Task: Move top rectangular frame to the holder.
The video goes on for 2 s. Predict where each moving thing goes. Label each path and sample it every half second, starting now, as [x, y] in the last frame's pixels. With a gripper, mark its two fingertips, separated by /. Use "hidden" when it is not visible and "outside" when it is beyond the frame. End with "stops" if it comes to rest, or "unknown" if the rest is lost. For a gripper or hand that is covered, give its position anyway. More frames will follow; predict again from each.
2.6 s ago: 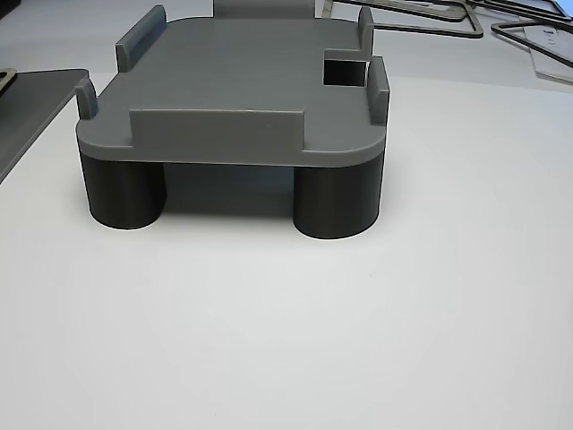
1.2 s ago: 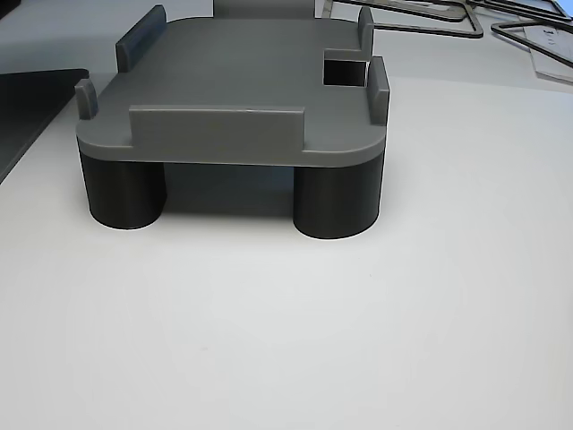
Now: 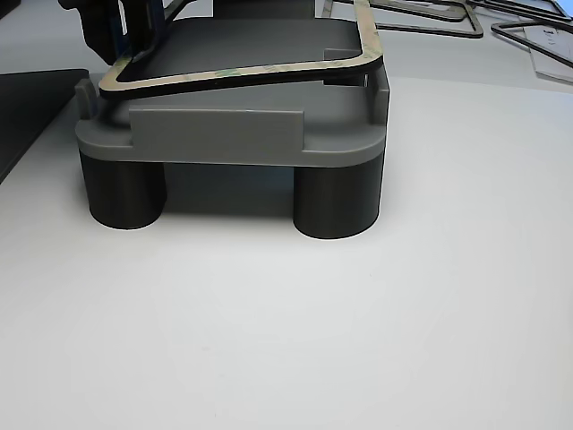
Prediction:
black rectangular frame with tan tape: [253, 27] [248, 51] [244, 70] stops
black robot gripper: [113, 65]/[139, 64] [89, 65]/[146, 62] [71, 65]/[151, 60] outside outside

